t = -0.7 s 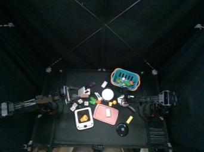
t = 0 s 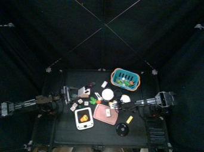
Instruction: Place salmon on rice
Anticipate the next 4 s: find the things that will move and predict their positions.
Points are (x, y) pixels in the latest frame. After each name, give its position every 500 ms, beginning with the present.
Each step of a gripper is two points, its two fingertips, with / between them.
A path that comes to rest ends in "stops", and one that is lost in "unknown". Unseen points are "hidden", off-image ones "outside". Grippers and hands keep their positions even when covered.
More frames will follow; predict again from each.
white slotted spatula: (116, 104) (114, 107) (112, 110) (110, 112) stops
robot's right gripper: (113, 105)/(117, 105) (107, 112)/(111, 111) (106, 113)/(111, 113) (106, 113)/(111, 112) (106, 113)/(110, 112) (105, 113)/(111, 112) (106, 112)/(112, 111) (105, 112)/(110, 111) (108, 113)/(109, 112)

